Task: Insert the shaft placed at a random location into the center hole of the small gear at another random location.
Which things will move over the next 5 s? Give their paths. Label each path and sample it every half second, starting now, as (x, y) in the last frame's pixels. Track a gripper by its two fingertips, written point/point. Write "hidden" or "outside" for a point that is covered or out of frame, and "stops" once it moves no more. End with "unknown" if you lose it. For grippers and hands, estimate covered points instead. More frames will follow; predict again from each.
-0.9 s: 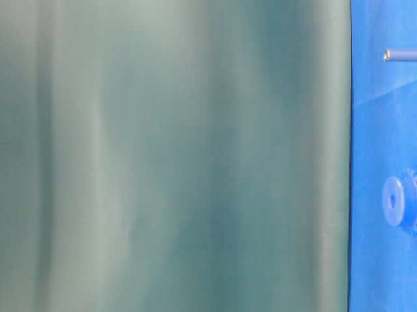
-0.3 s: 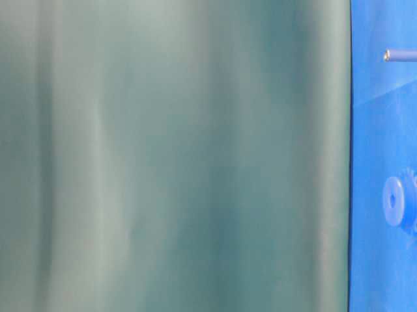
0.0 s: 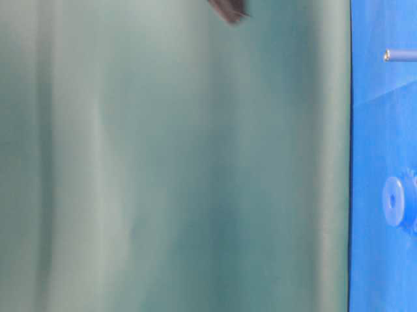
light blue shaft with metal tip: (407, 55) (407, 55) (407, 55) (408, 56) (399, 55) (370, 60) (363, 118) (357, 186) (358, 208) (368, 209) (354, 204)
black robot gripper: (240, 19)/(233, 24) (360, 57)/(334, 59) (399, 65)/(372, 62) (396, 63)/(385, 63) (383, 63)/(376, 63) (351, 68)/(345, 69) (343, 125)/(337, 126) (339, 193)/(334, 193) (341, 217)/(336, 217) (351, 220)/(347, 220) (338, 214)/(334, 215)

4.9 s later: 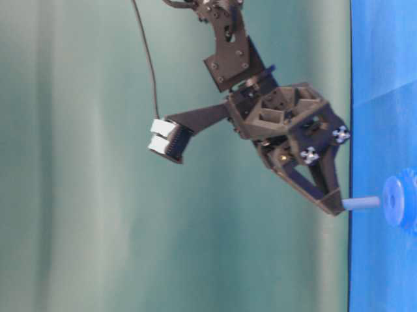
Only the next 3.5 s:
light blue shaft with metal tip: (355, 204) (351, 205) (374, 204) (400, 207) (402, 207) stops
black robot gripper: (339, 214)/(334, 214) (335, 215)/(330, 216) (358, 213)/(353, 213) (385, 215)/(379, 214) (387, 216)/(374, 210) (389, 217)/(369, 207) (385, 218)/(356, 202) (319, 217)/(300, 201)

